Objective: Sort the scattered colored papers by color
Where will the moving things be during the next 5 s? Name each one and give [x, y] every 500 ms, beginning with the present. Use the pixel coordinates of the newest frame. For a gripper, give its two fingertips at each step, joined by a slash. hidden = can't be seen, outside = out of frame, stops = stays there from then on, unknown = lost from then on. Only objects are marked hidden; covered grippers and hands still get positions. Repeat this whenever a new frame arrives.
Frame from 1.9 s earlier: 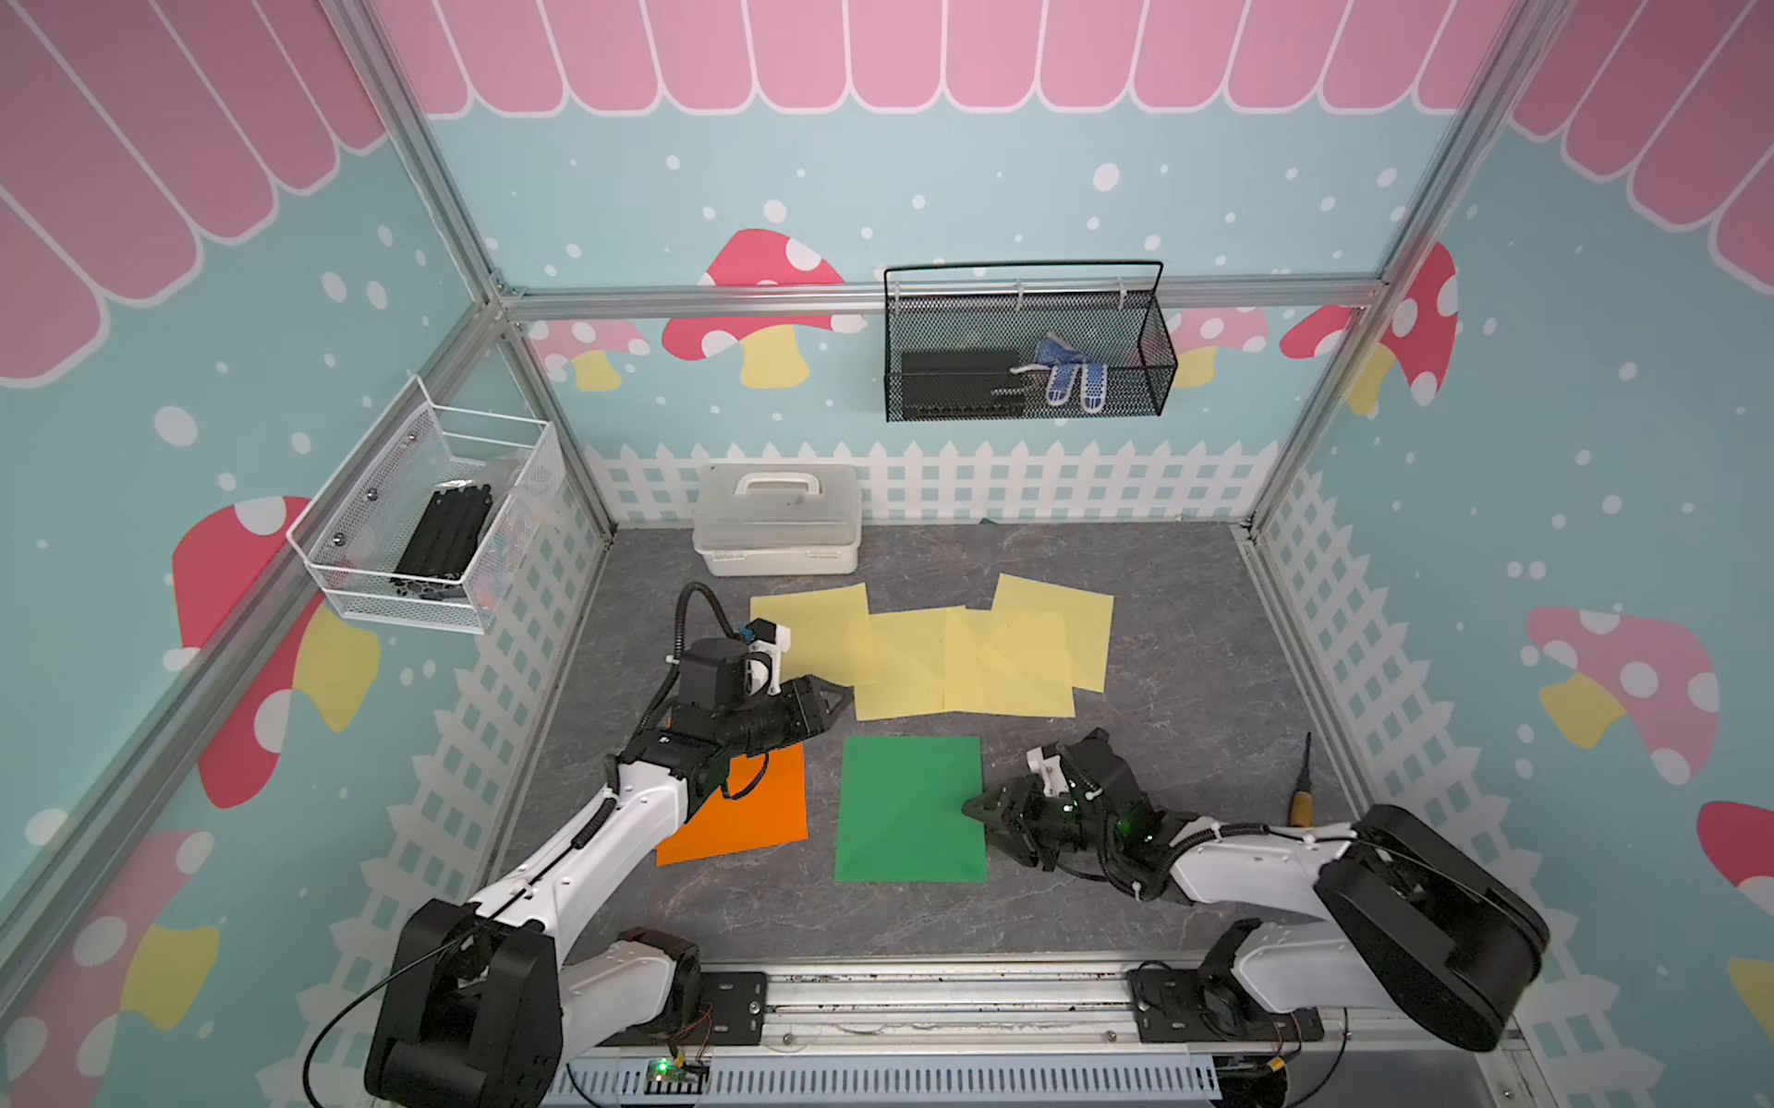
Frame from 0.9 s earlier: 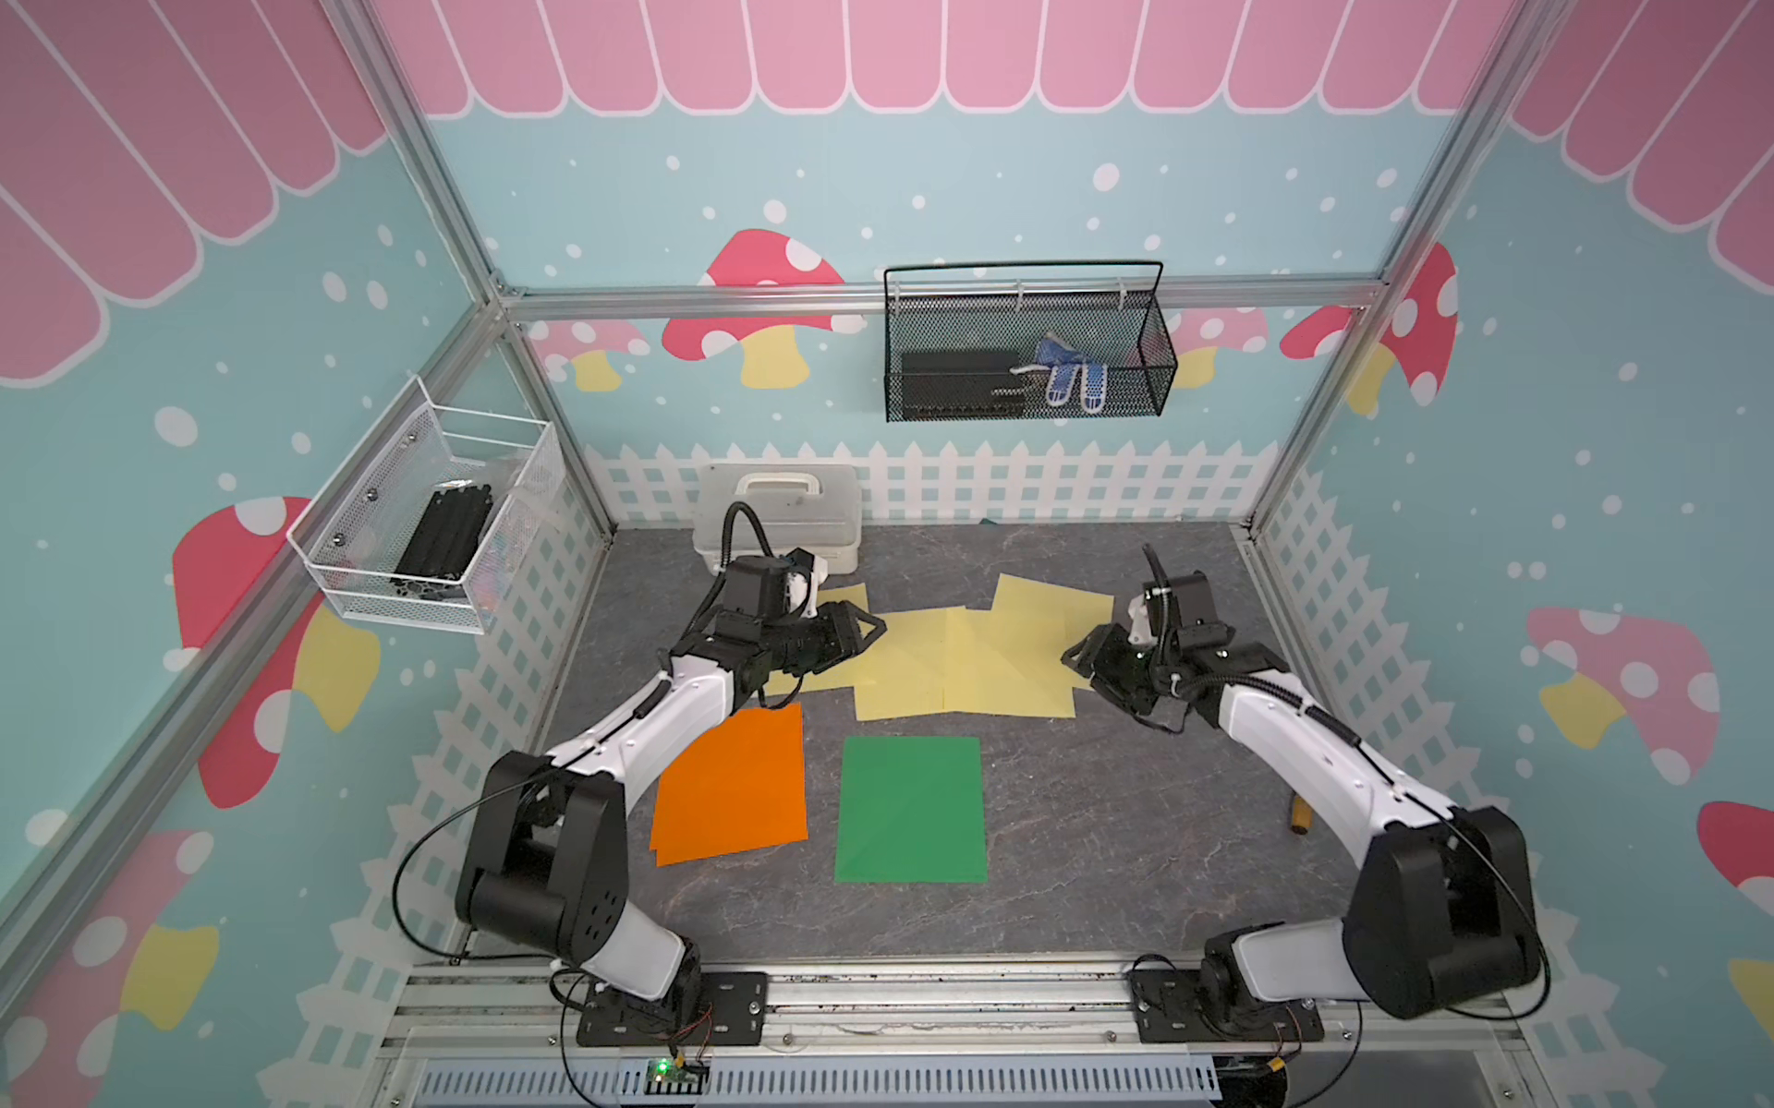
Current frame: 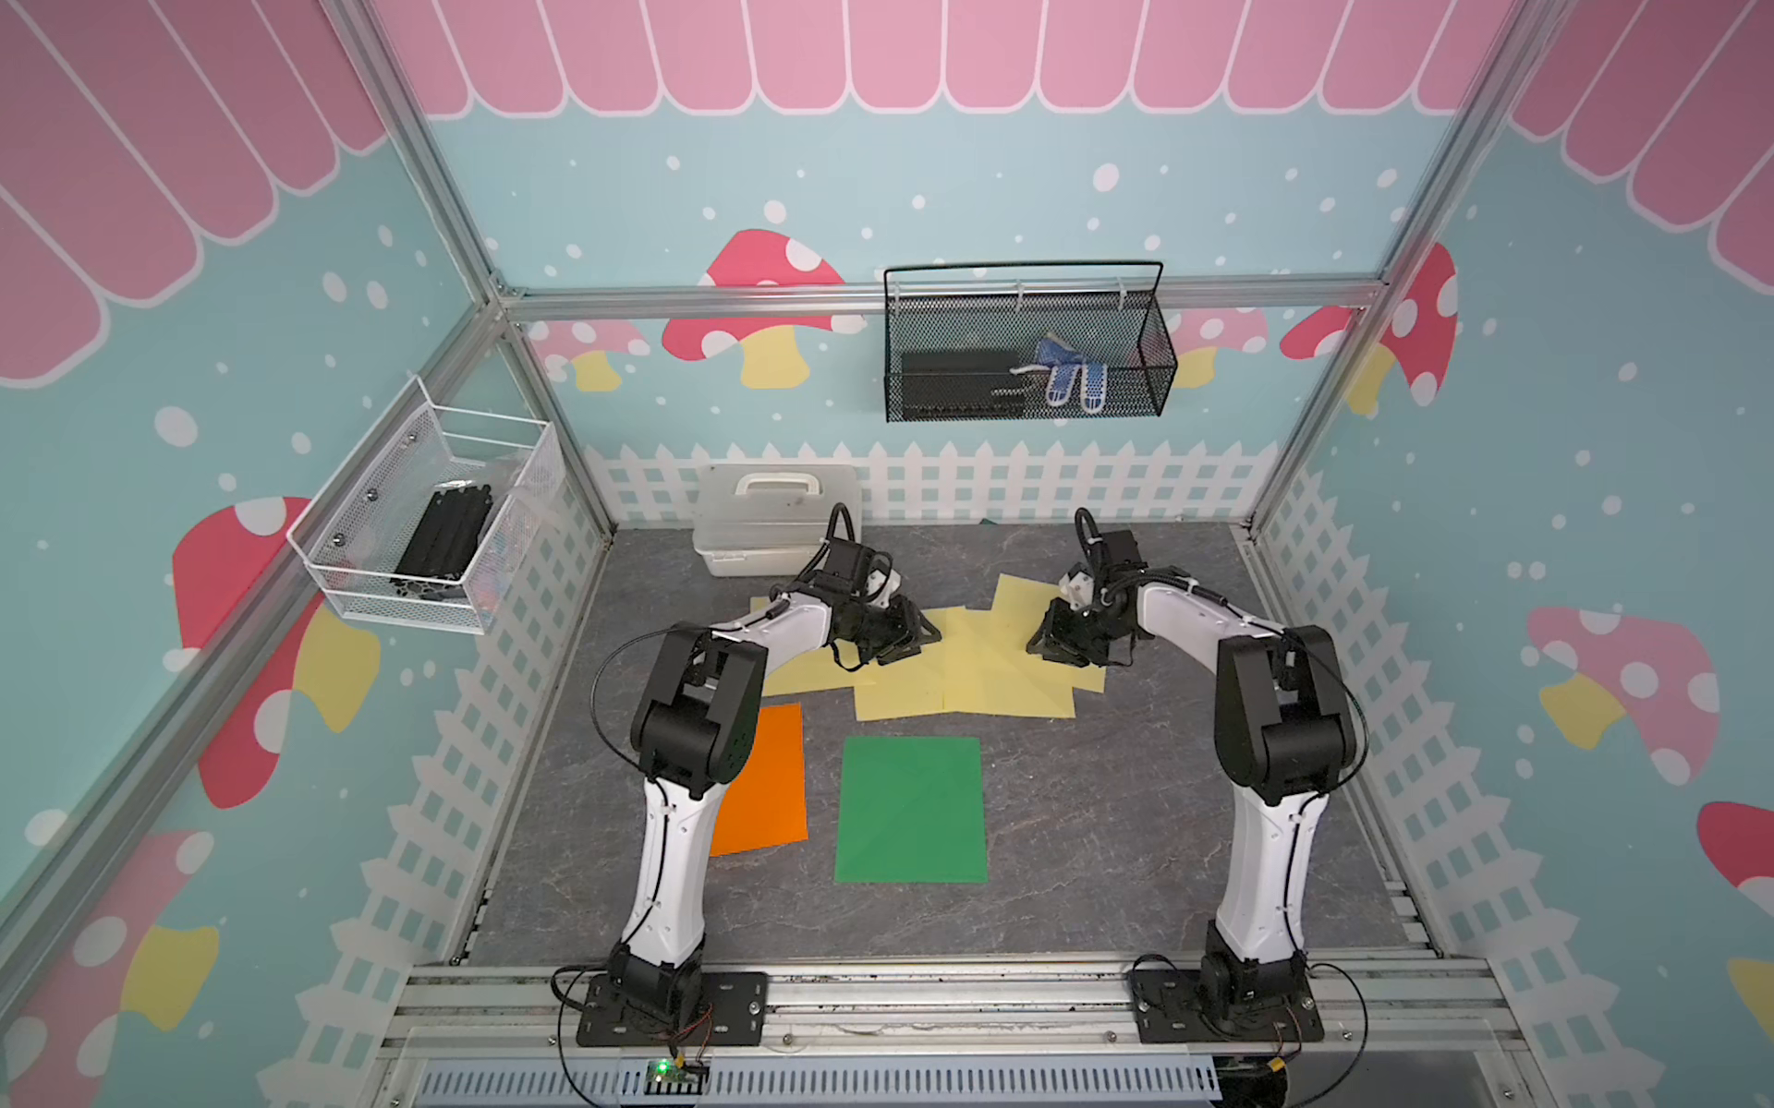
robot's left gripper: [921, 648]/[940, 636] [931, 657]/[950, 645] [932, 677]/[952, 666] [942, 681]/[961, 671] [956, 679]/[975, 668] [974, 643]/[992, 629] [958, 639]/[975, 623] [965, 615]/[979, 601] [958, 634]/[966, 629] stops

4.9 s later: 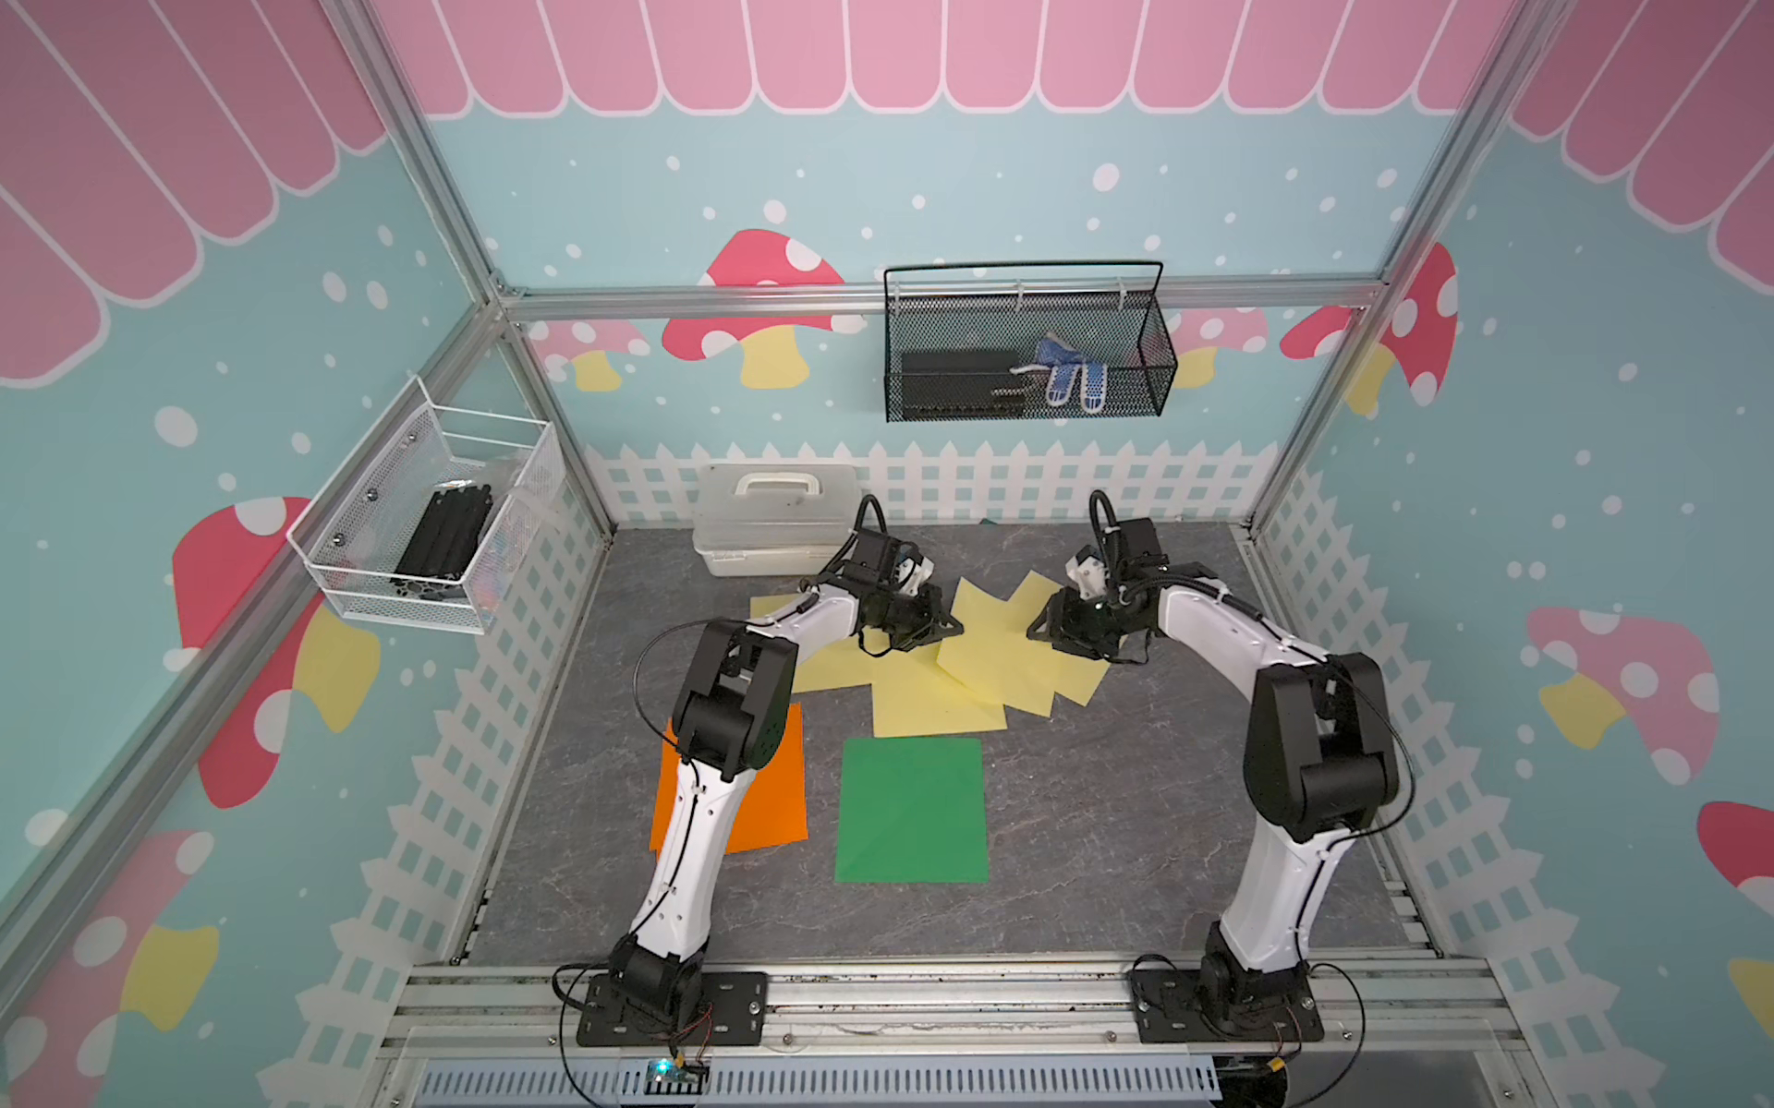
yellow paper sheet: [998, 648] [1037, 668] [1078, 695] [1128, 784] stops
robot's left gripper: [961, 630]/[962, 630] [1004, 629]/[1005, 628] [1053, 674]/[1055, 673] [1087, 767]/[1088, 766] [1080, 795]/[1081, 794] [1072, 807]/[1084, 794] [1032, 802]/[1049, 792] [962, 609]/[988, 593] [984, 582]/[1005, 570] [977, 581]/[997, 568] [976, 605]/[995, 592]
robot's right gripper: [1029, 633]/[1052, 644] [1067, 625]/[1094, 636] [1085, 618]/[1116, 630] [1085, 640]/[1116, 652] [1089, 646]/[1120, 658] [1088, 646]/[1119, 659] [1086, 644]/[1117, 657] [1060, 642]/[1072, 648] [1033, 649]/[1043, 653] [1031, 656]/[1041, 661] [1034, 671]/[1045, 675]

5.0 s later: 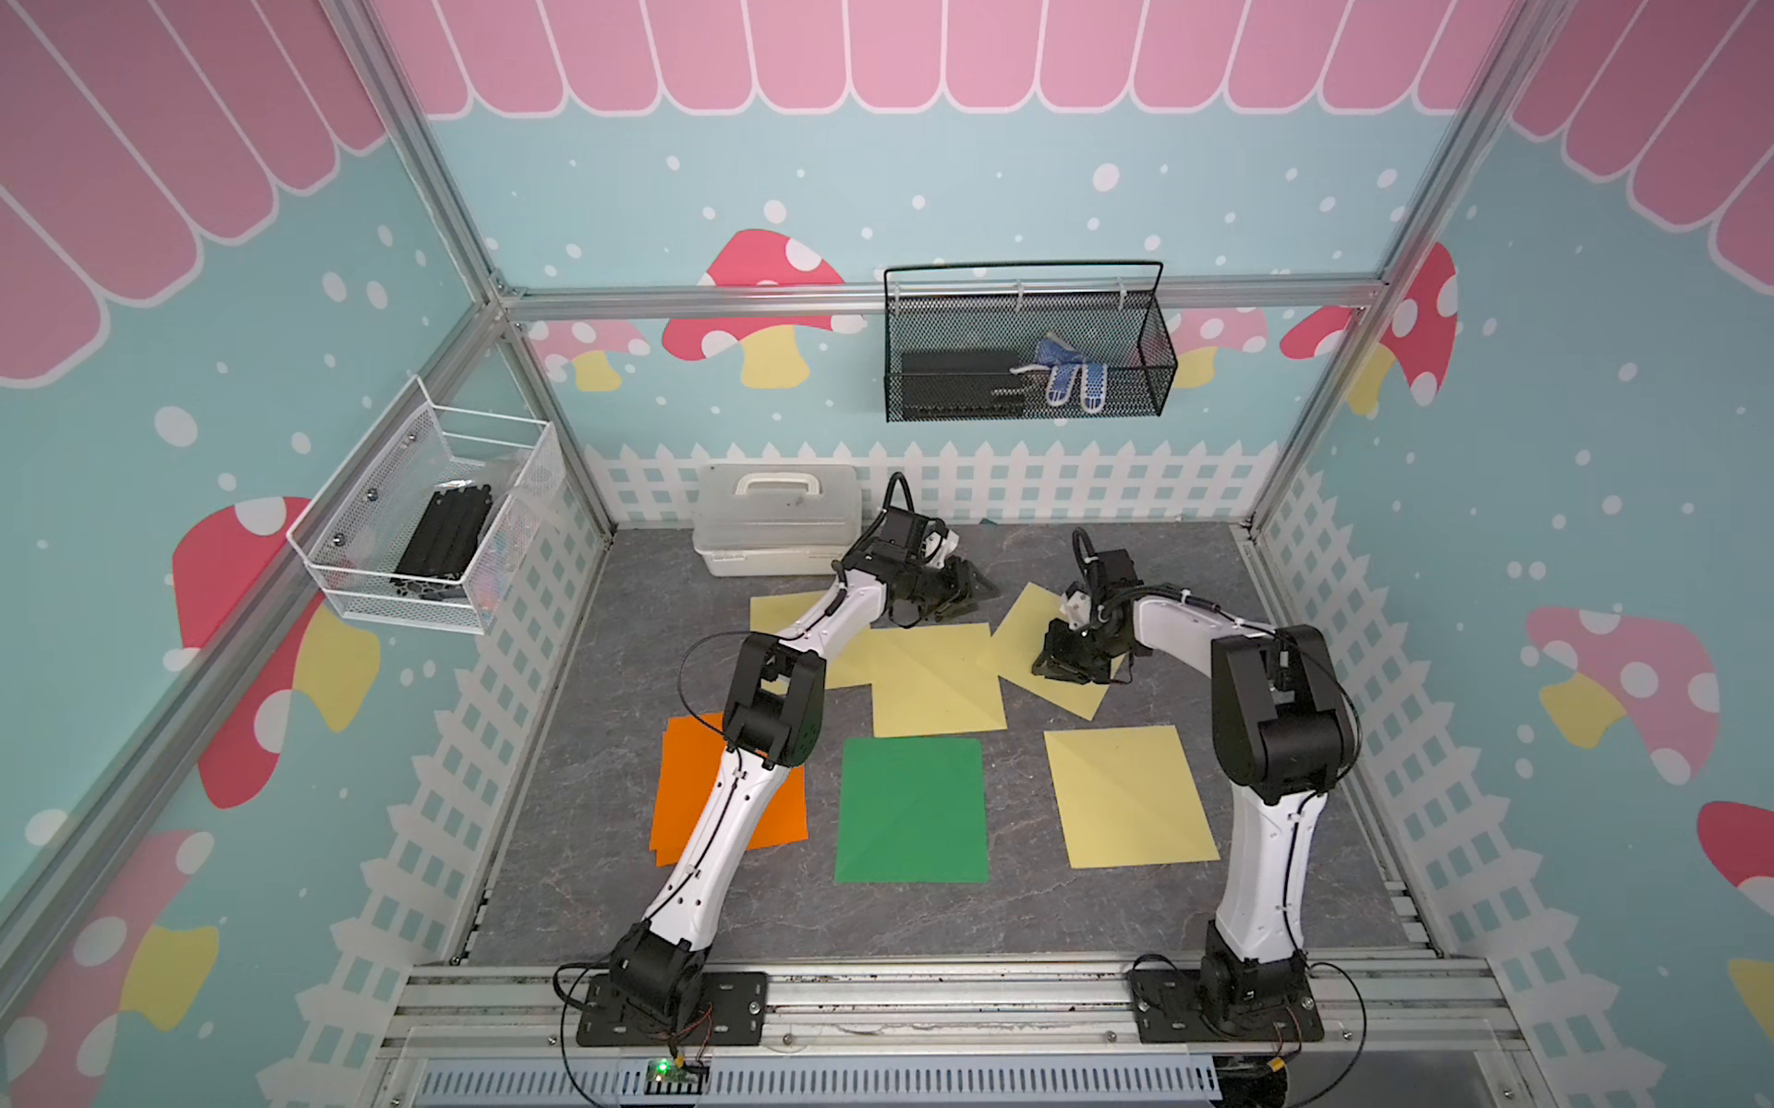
robot's left gripper: [977, 605]/[996, 592] [985, 612]/[1004, 599] [1007, 627]/[1025, 618] [1000, 627]/[1016, 619] [974, 629]/[991, 622] [984, 638]/[1001, 632] [992, 646]/[1007, 641] [996, 646]/[1011, 637] [1002, 622]/[1015, 612] [999, 630]/[1011, 620] [968, 610]/[982, 601]

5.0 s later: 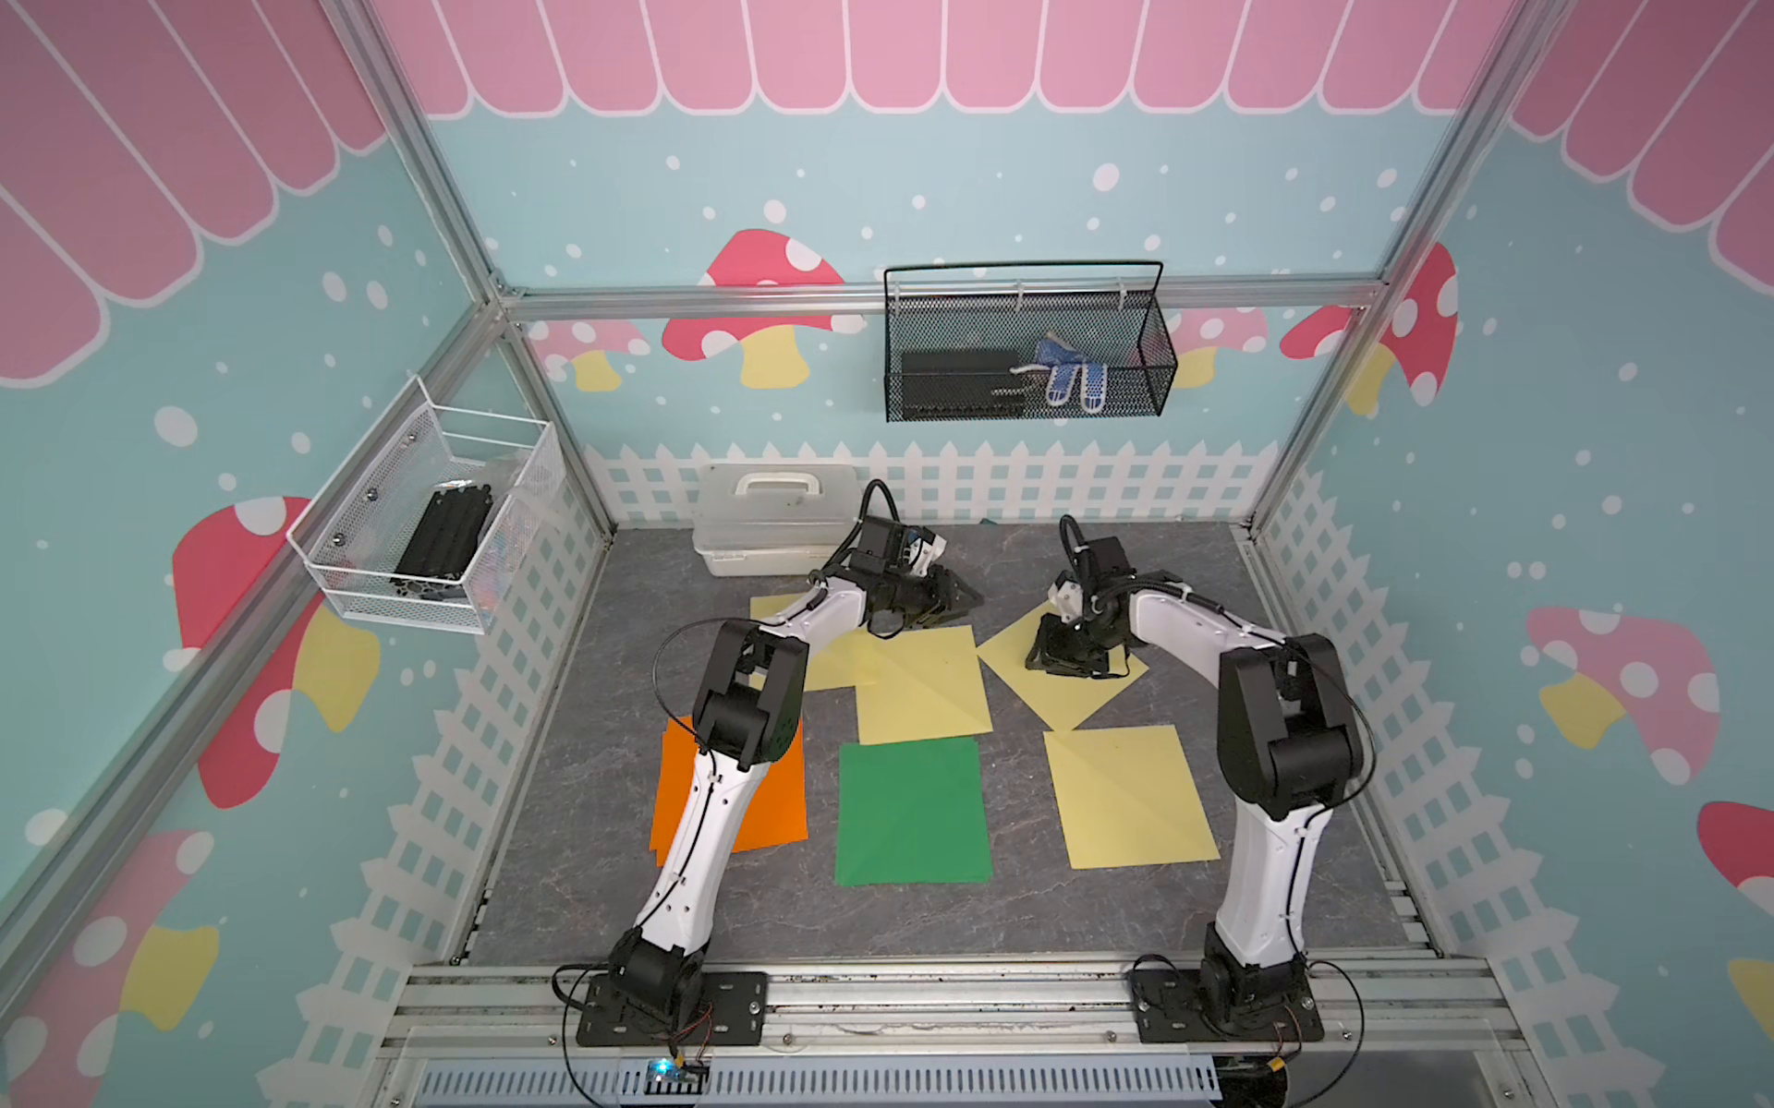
robot's left gripper: [968, 610]/[982, 601] [983, 598]/[997, 590] [996, 618]/[1010, 610] [996, 618]/[1011, 609] [1005, 626]/[1019, 618] [983, 598]/[998, 591] [972, 602]/[989, 596] [996, 619]/[1014, 614] [1004, 630]/[1021, 626] [1013, 637]/[1027, 629] [994, 600]/[1005, 587]
robot's right gripper: [1028, 663]/[1046, 668] [1073, 694]/[1084, 697] [1101, 702]/[1112, 705] [1091, 693]/[1102, 696] [1083, 682]/[1093, 684] [1084, 682]/[1093, 685] [1084, 682]/[1093, 685] [1083, 682]/[1091, 684] [1072, 675]/[1081, 677] stops

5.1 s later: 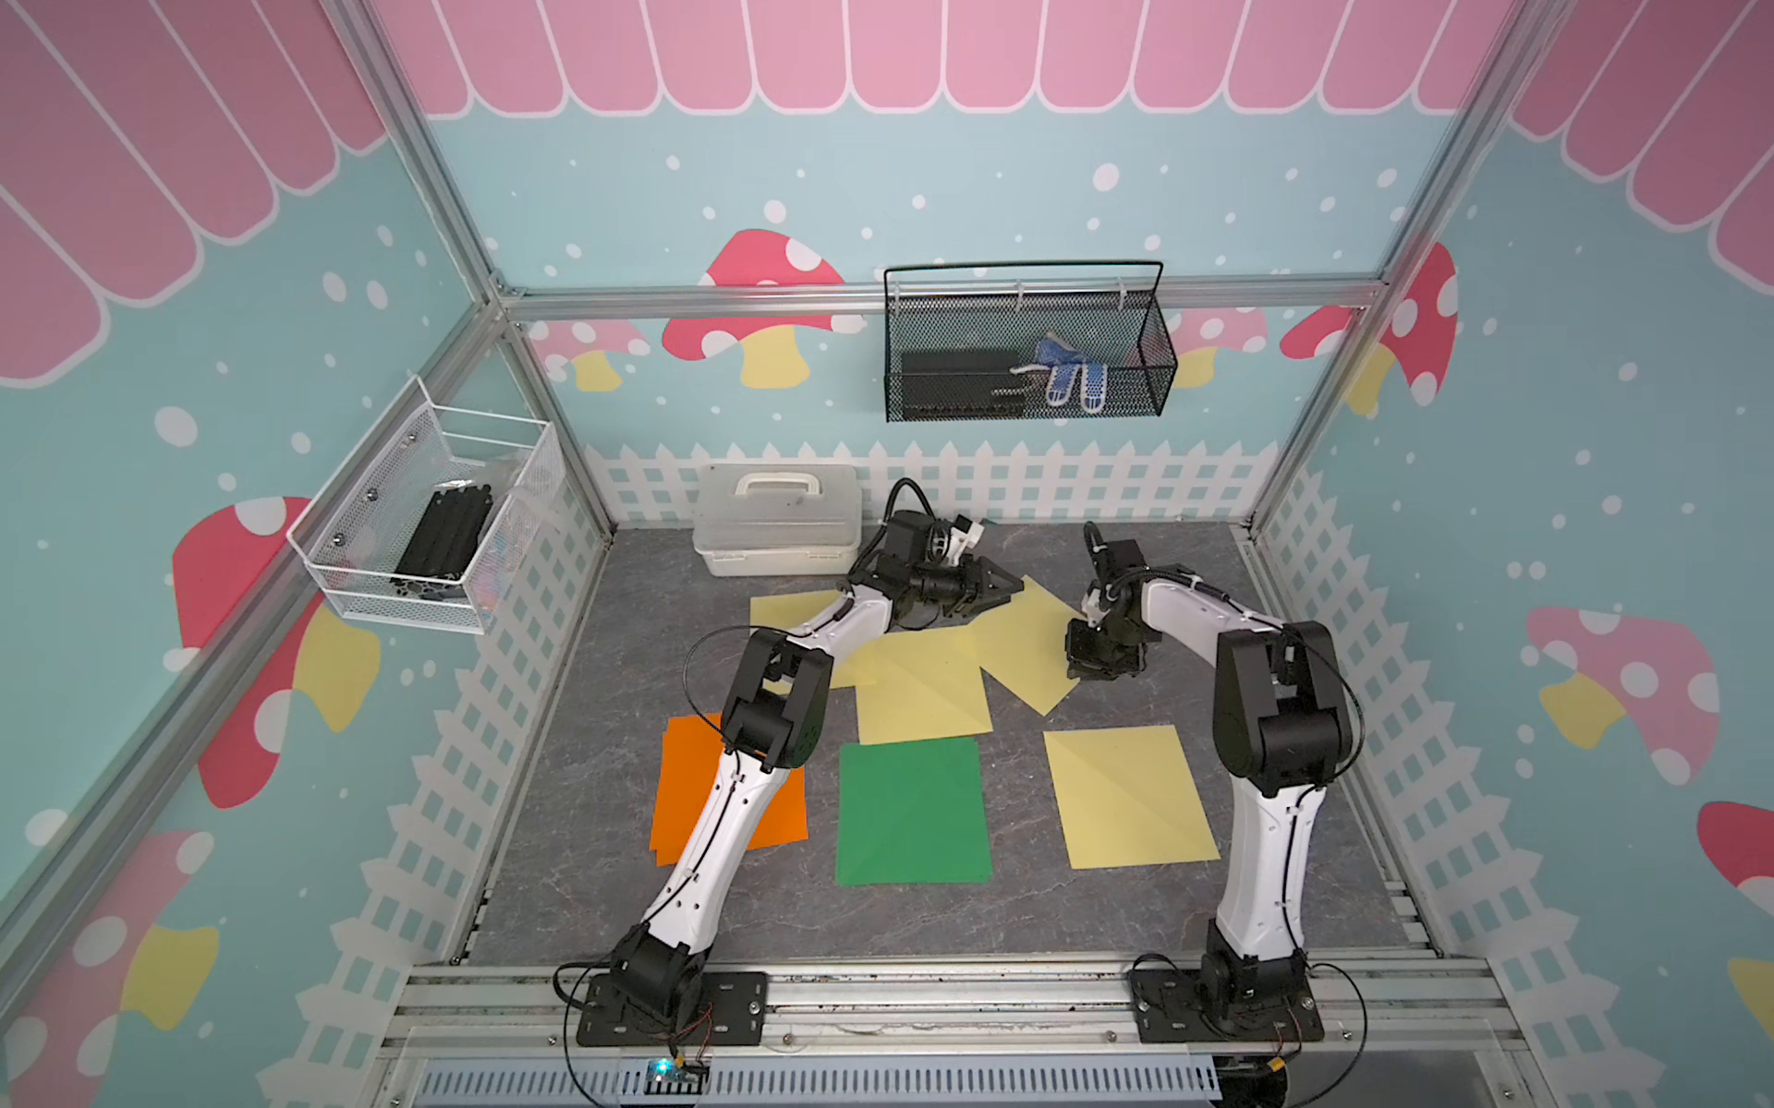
robot's left gripper: [1009, 597]/[1021, 586] [994, 613]/[1009, 603] [988, 637]/[1003, 628] [993, 640]/[1008, 632] stops
robot's right gripper: [1069, 674]/[1080, 677] [1071, 675]/[1090, 680] [1120, 655]/[1135, 669] [1105, 634]/[1116, 648] [1081, 625]/[1089, 640] [1059, 662]/[1069, 680] [1054, 646]/[1061, 669] [1037, 617]/[1032, 646] [1036, 609]/[1036, 638] [1029, 654]/[1044, 674] [1053, 687]/[1077, 704]

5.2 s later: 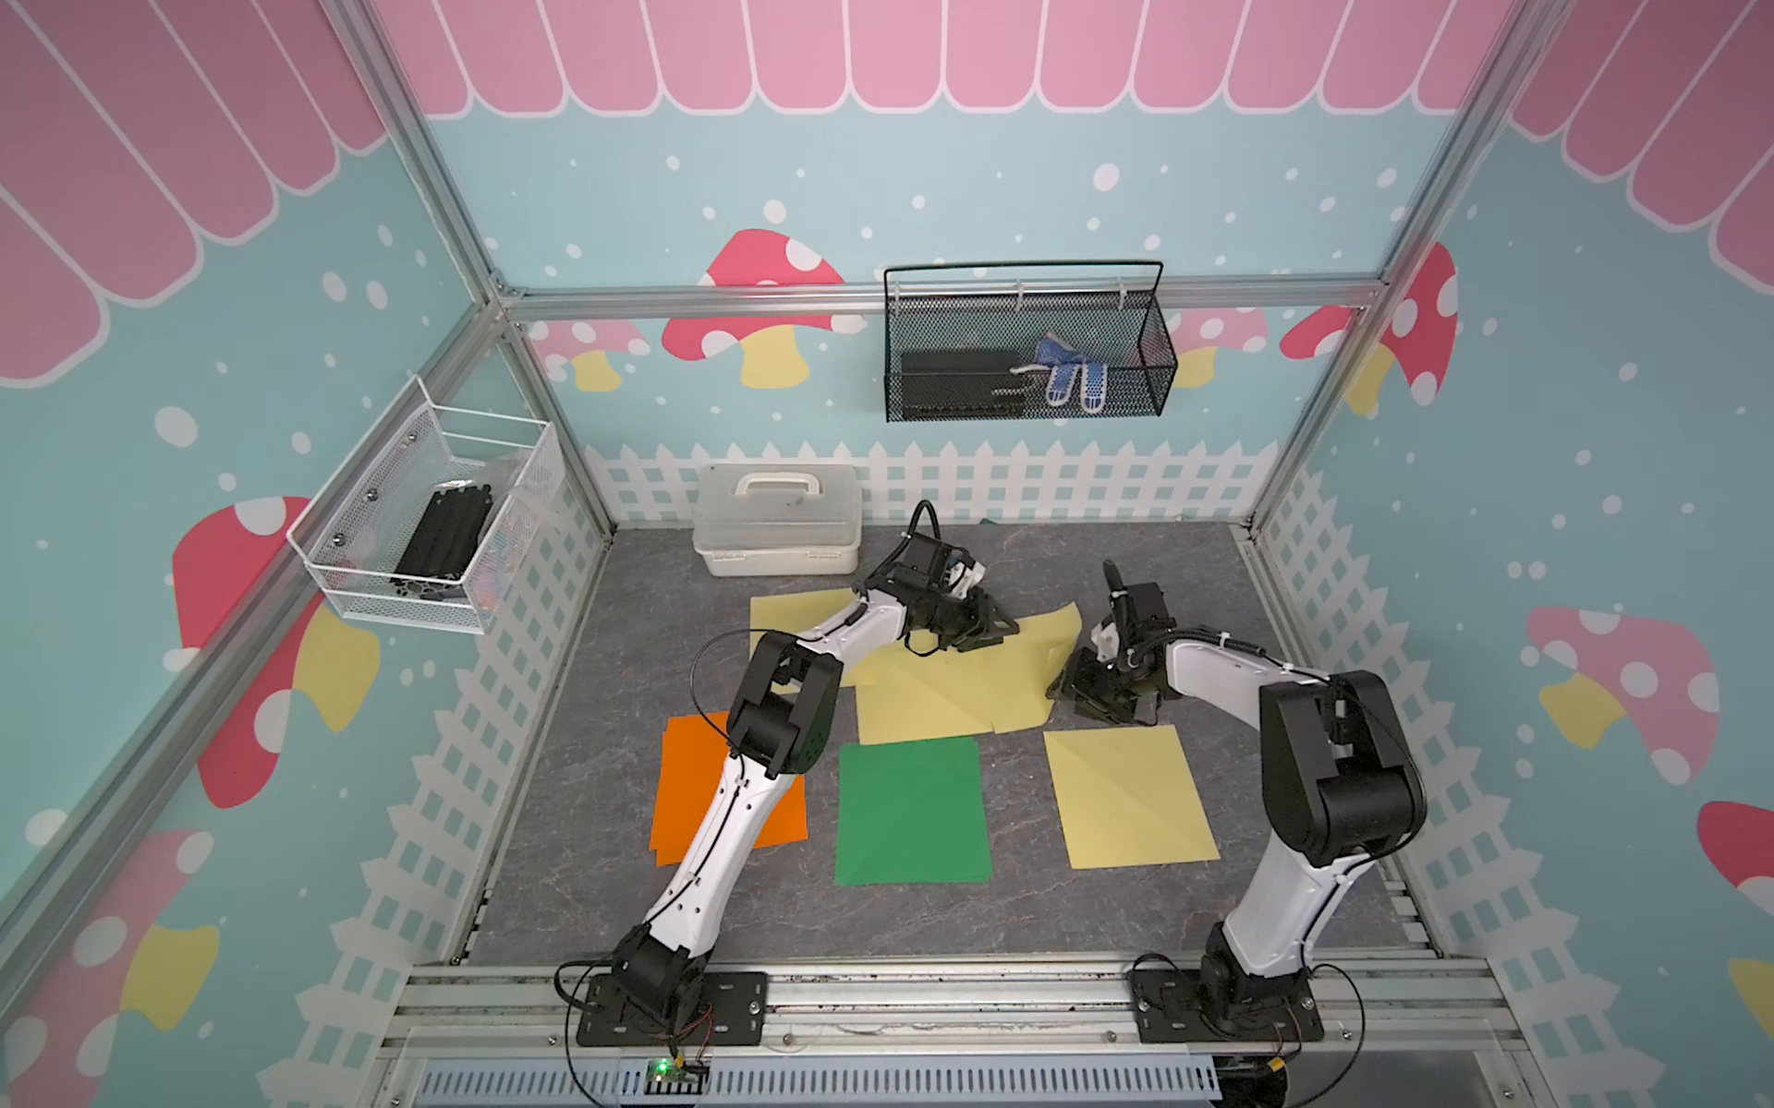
robot's right gripper: [1049, 693]/[1074, 708] [1040, 697]/[1066, 712] [1032, 714]/[1057, 730] [1023, 705]/[1046, 721] [1029, 708]/[1040, 718] [1047, 694]/[1051, 698] [1067, 653]/[1074, 659] [1064, 634]/[1071, 641] [1051, 599]/[1066, 614] [1052, 622]/[1070, 640] [1058, 629]/[1078, 649]

